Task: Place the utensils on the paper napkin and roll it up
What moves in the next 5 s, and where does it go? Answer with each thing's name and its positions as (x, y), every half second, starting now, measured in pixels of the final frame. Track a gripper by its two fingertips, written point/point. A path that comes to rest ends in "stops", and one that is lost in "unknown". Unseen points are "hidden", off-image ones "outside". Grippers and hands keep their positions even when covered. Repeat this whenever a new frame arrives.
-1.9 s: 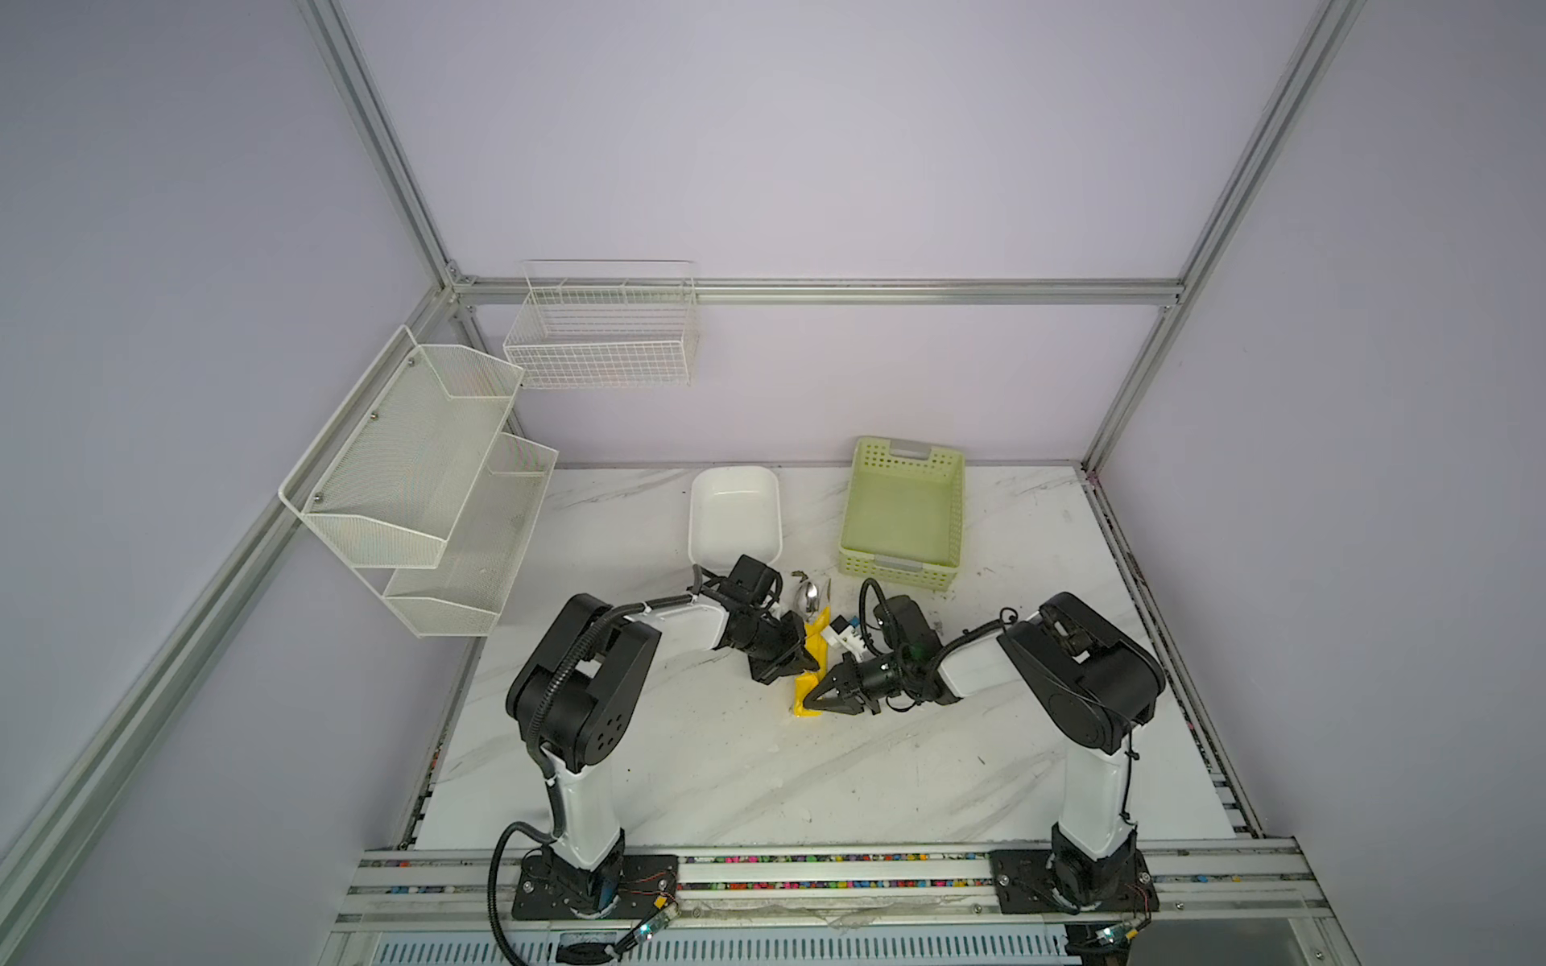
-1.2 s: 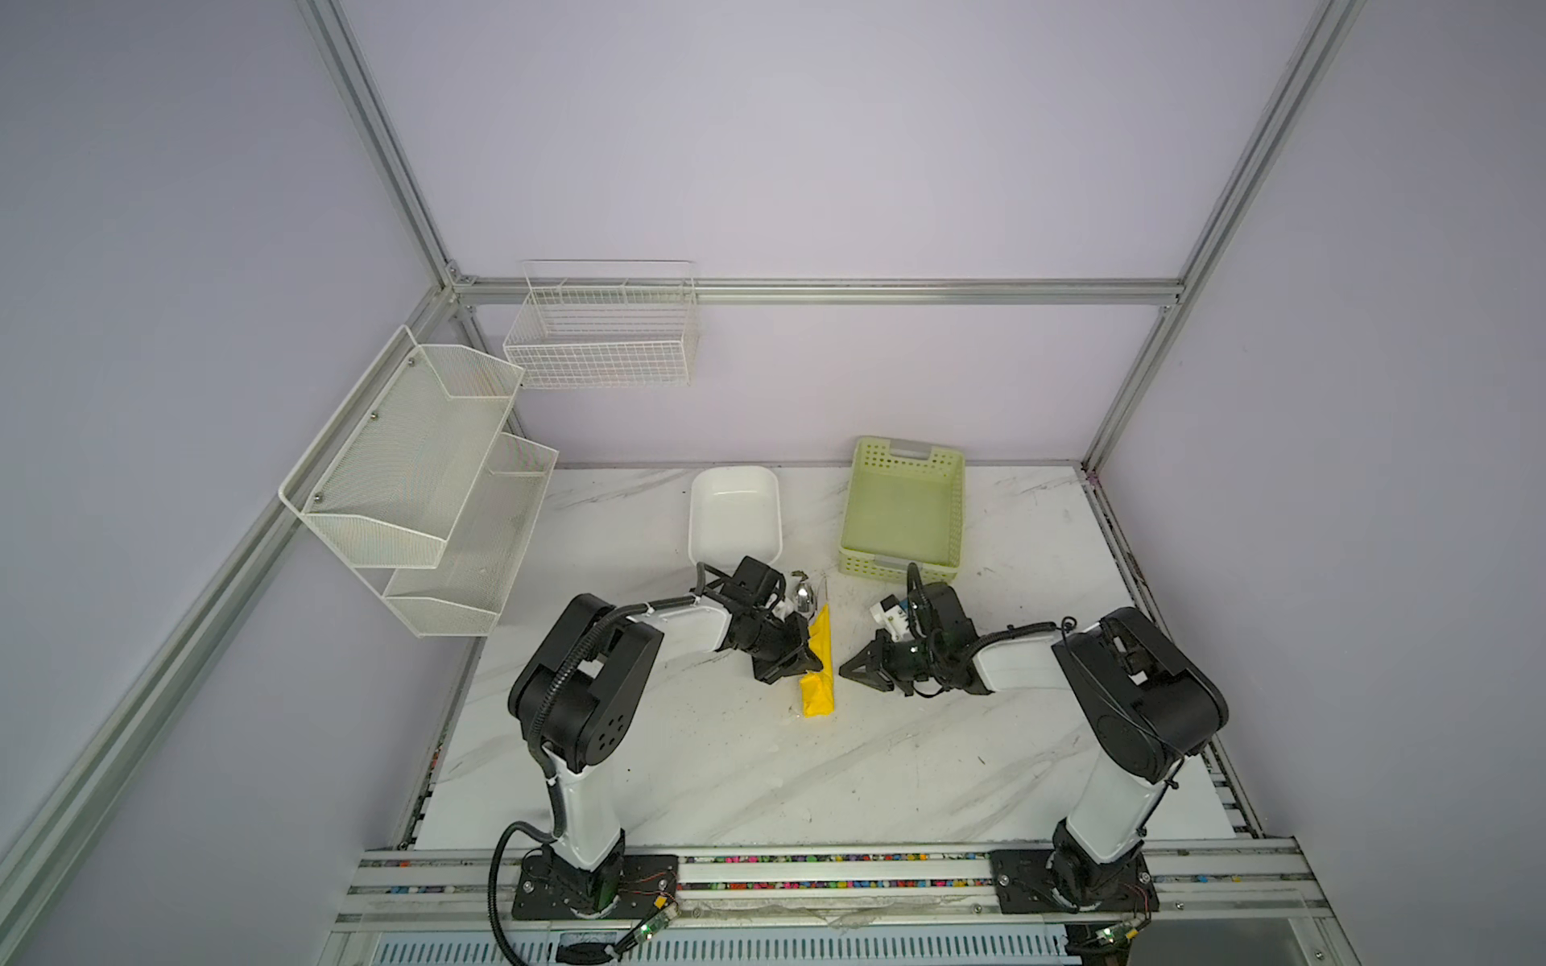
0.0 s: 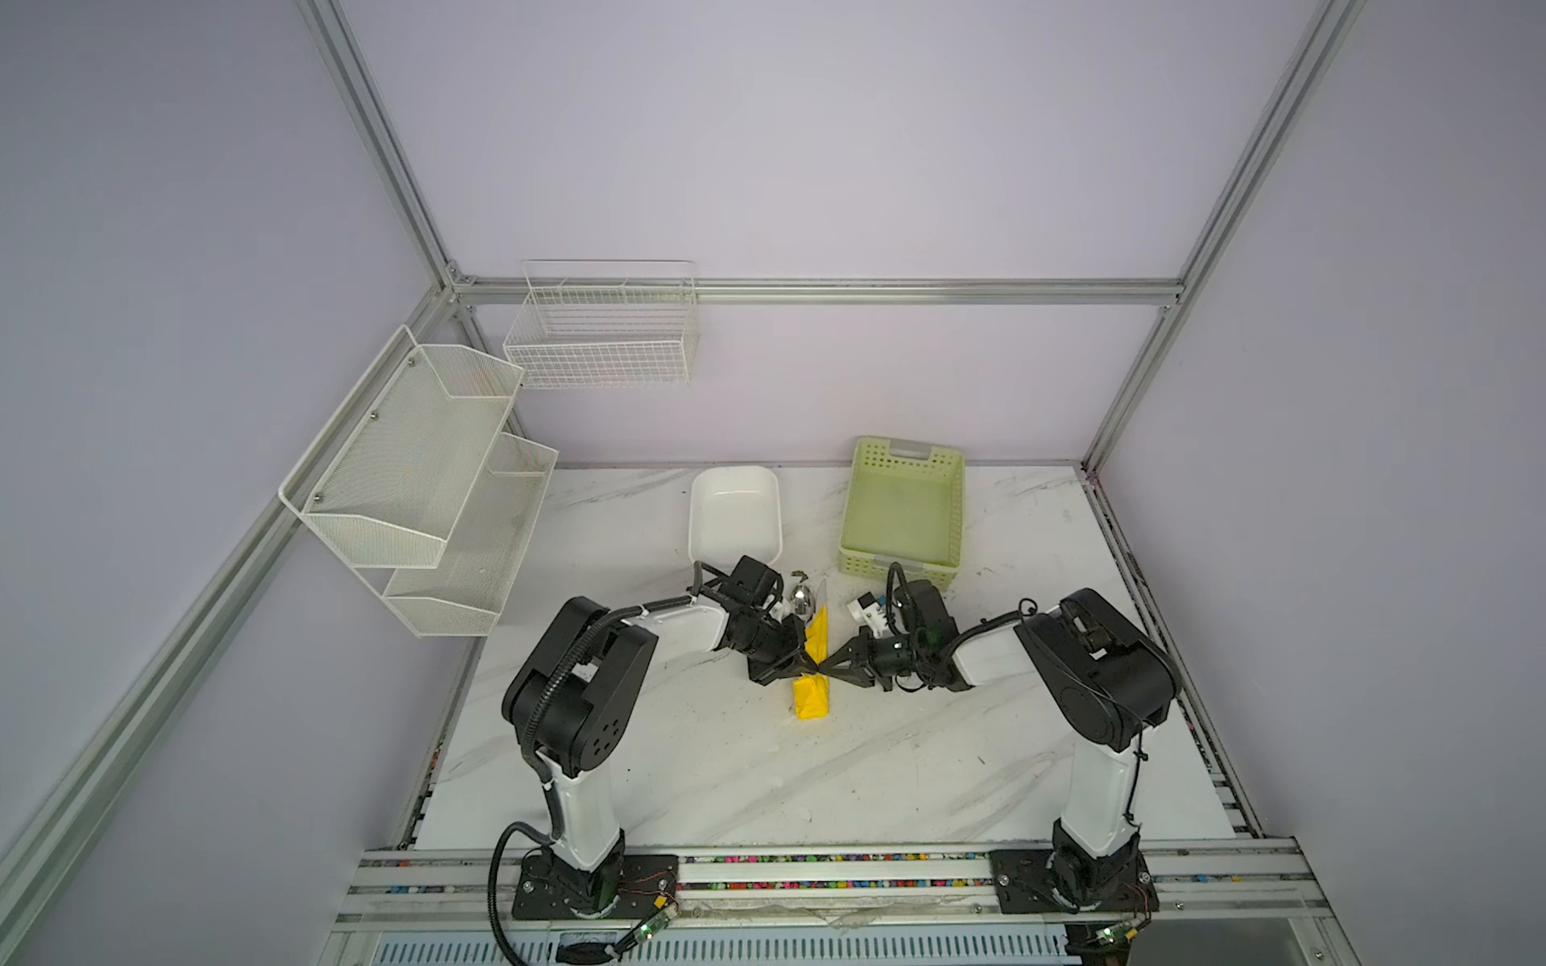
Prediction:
robot's right gripper: (821, 672)/(821, 672) (820, 672)/(820, 672) (837, 677)/(837, 677) (825, 688)/(827, 688) (807, 677)/(820, 679) (810, 677)/(818, 678) (821, 677)/(821, 677) (845, 684)/(845, 684) (854, 676)/(860, 680) (832, 676)/(835, 678) (804, 701)/(806, 702)

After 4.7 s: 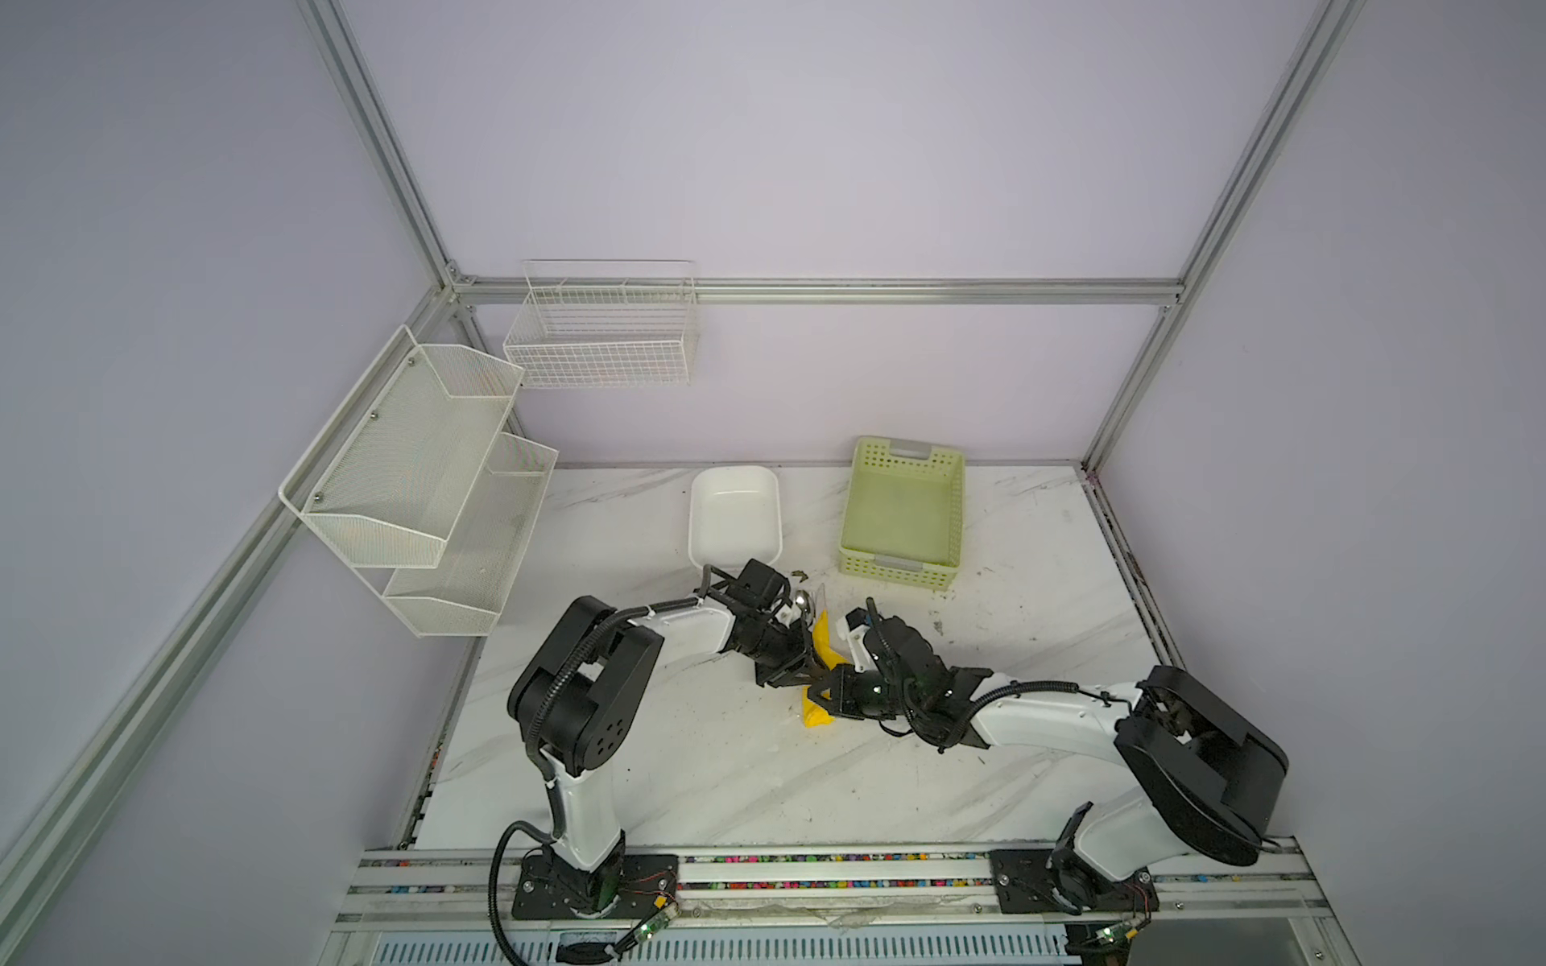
robot's right gripper: (809, 694)/(811, 694) (811, 701)/(815, 701) (826, 703)/(830, 704) (829, 693)/(840, 700) (826, 700)/(836, 708) (827, 700)/(840, 709) (835, 690)/(835, 690) (839, 694)/(839, 694) (849, 678)/(852, 680) (803, 708)/(803, 708) (809, 713)/(810, 713)

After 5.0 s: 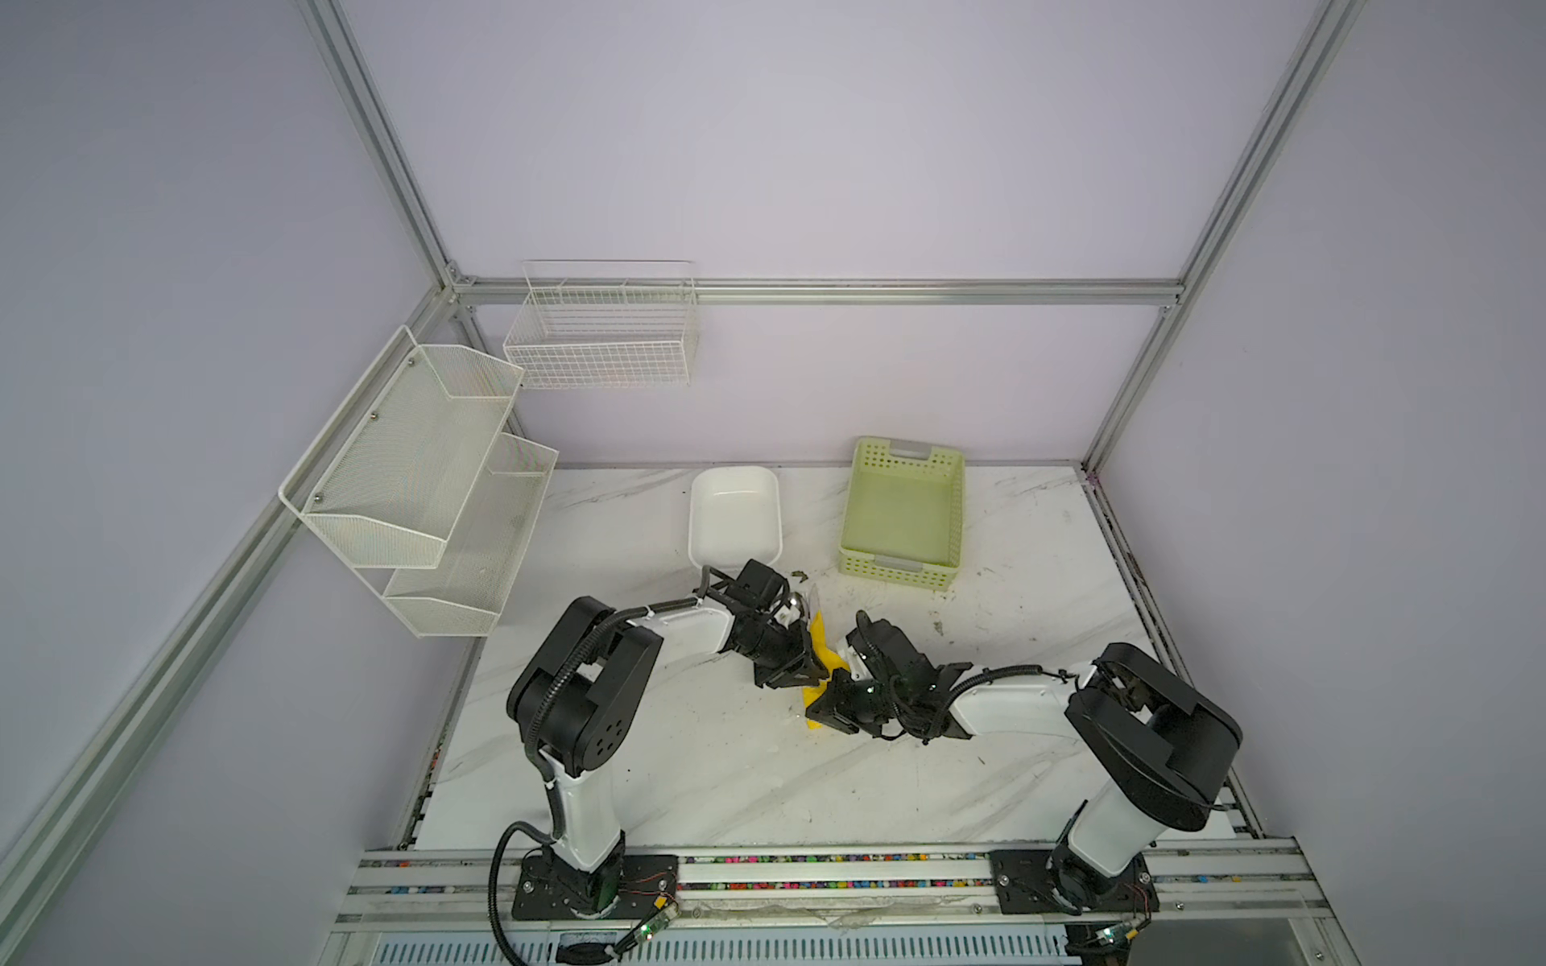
robot's left gripper: (818, 682)/(826, 677) (818, 682)/(826, 677) (816, 681)/(825, 674) (804, 651)/(811, 647) (819, 645)/(819, 645) (821, 650)/(821, 650) (822, 651)/(822, 651) (822, 651)/(822, 651) (822, 652)/(822, 652) (813, 653)/(814, 652) (805, 680)/(805, 680)
robot's right gripper: (809, 713)/(809, 713) (828, 705)/(829, 705) (828, 708)/(828, 708) (825, 708)/(825, 708) (823, 708)/(823, 708) (822, 707)/(823, 708) (833, 695)/(839, 698) (824, 671)/(824, 671) stops

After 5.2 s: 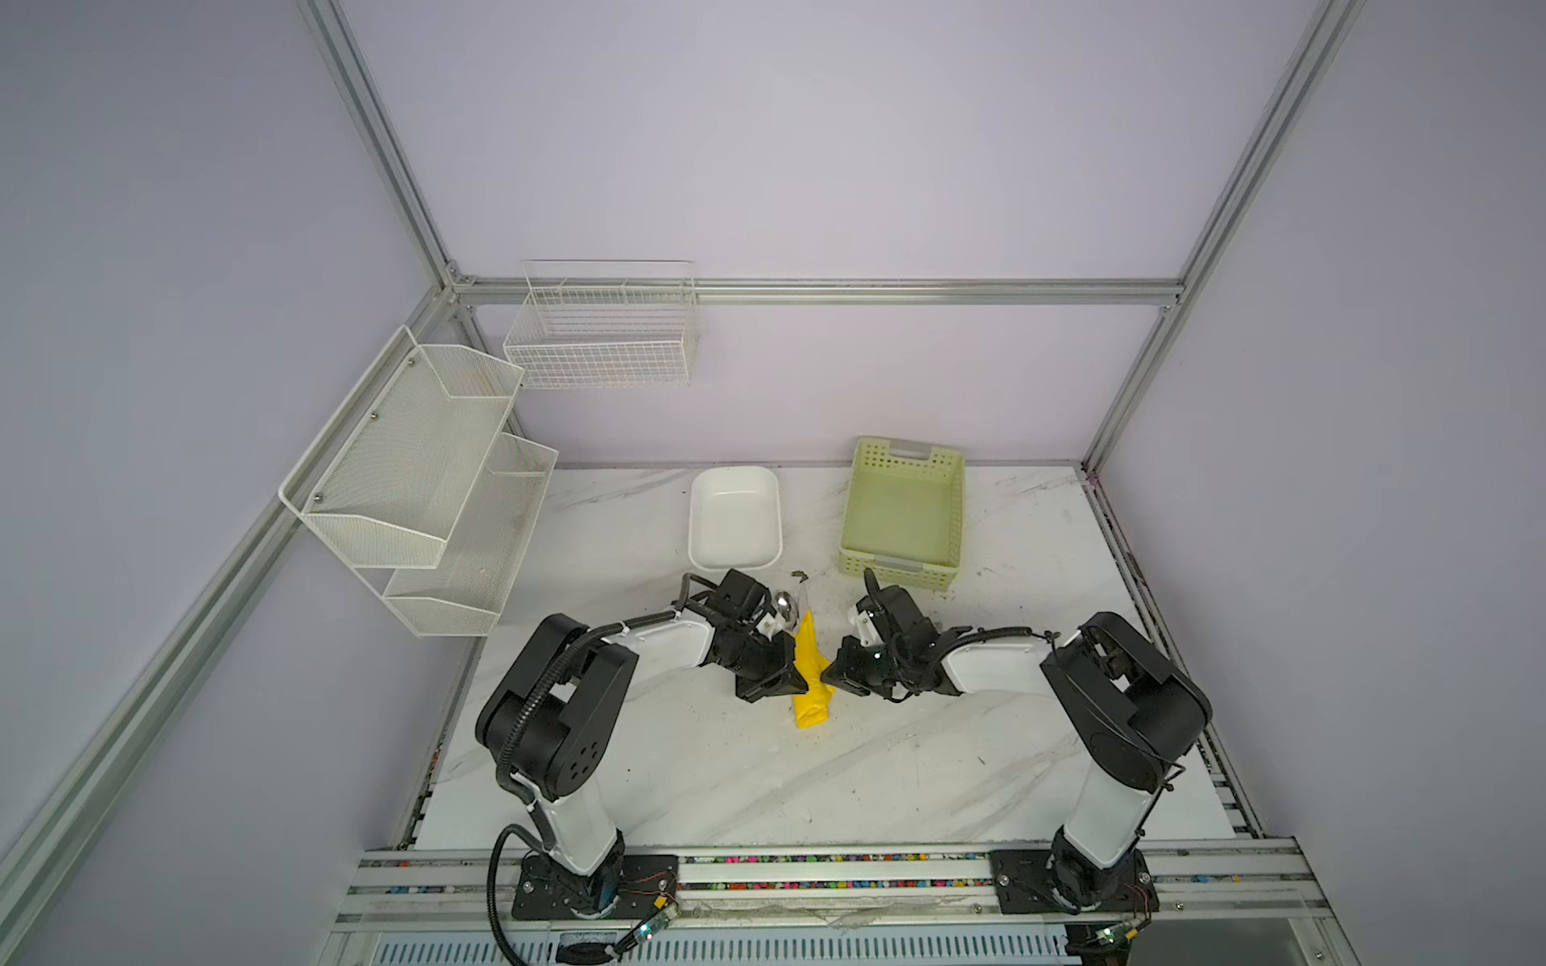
robot's left gripper: (807, 689)/(807, 689) (810, 695)/(810, 695) (810, 696)/(810, 696) (810, 697)/(810, 697) (809, 697)/(809, 697) (783, 690)/(791, 686) (786, 657)/(804, 647) (787, 673)/(805, 660) (803, 671)/(818, 659) stops

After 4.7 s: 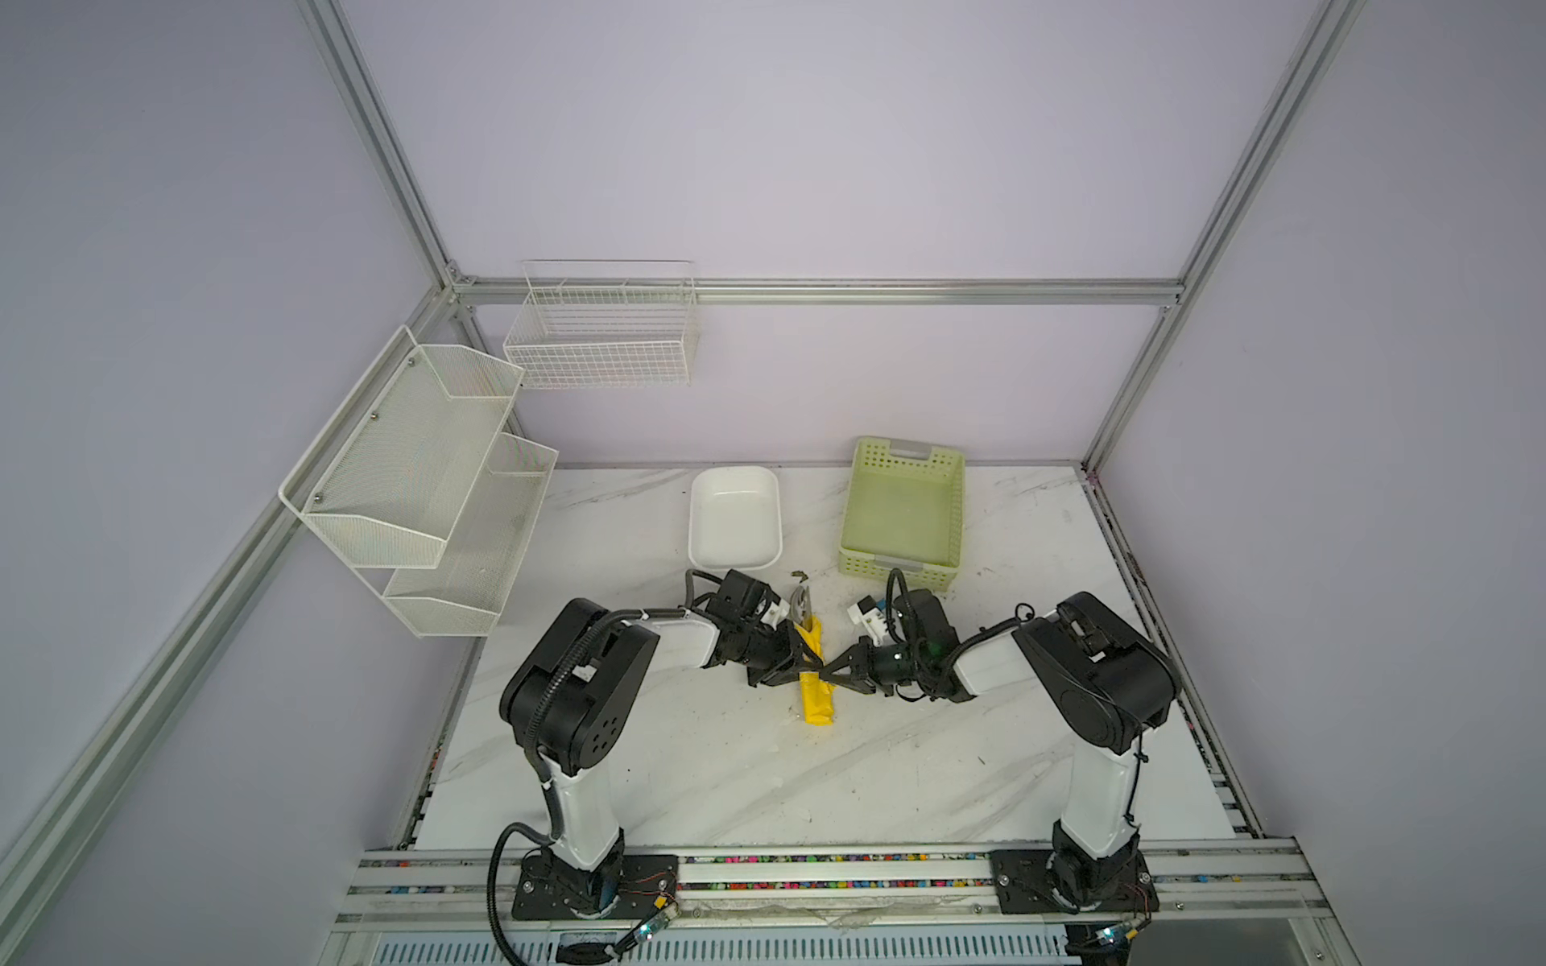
yellow paper napkin: (816, 674) (818, 674) (819, 674) (809, 630) (814, 581) (816, 517) stops
metal spoon: (809, 647) (808, 646) (807, 645) (795, 599) (799, 549) (800, 490) stops
metal fork: (812, 645) (810, 644) (809, 642) (797, 597) (804, 547) (807, 485) stops
metal knife: (816, 640) (815, 639) (814, 638) (802, 592) (813, 542) (816, 476) stops
robot's left gripper: (811, 676)/(821, 669) (813, 676)/(817, 673) (809, 668)/(812, 667) (800, 623)/(803, 623) (807, 571)/(809, 573) (814, 509)/(816, 511) stops
robot's right gripper: (826, 678)/(826, 678) (826, 678)/(826, 678) (841, 672)/(846, 674) (848, 608)/(854, 610) (862, 536)/(870, 534) (849, 528)/(853, 522) (827, 539)/(832, 530) (830, 533)/(836, 524) (836, 527)/(843, 517) stops

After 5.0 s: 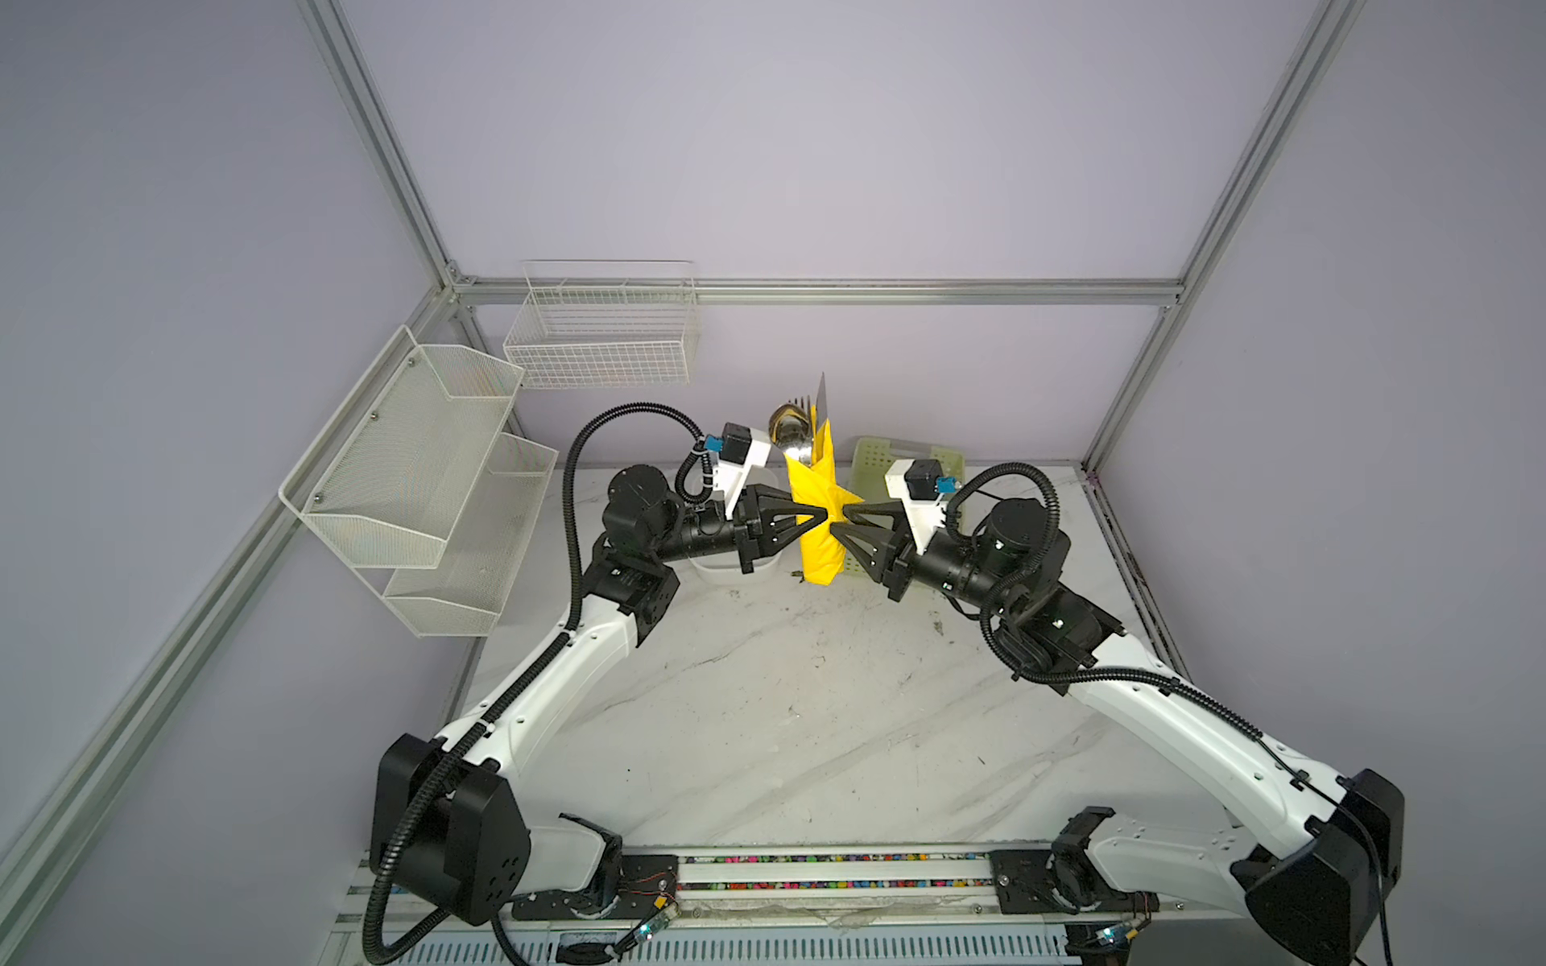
robot's left gripper: (824, 508)/(825, 511) (824, 512)/(825, 515) (824, 513)/(824, 516) (824, 515)/(825, 519) (826, 516)/(827, 519) (829, 515)/(830, 518) (831, 518)/(832, 522) (820, 503)/(823, 518) (804, 476)/(808, 515) (838, 497)/(832, 536) (850, 515)/(840, 548)
robot's right gripper: (833, 526)/(843, 512) (821, 539)/(829, 523) (817, 538)/(827, 519) (810, 540)/(817, 523) (808, 542)/(815, 523) (807, 545)/(816, 524) (806, 545)/(810, 535) stops

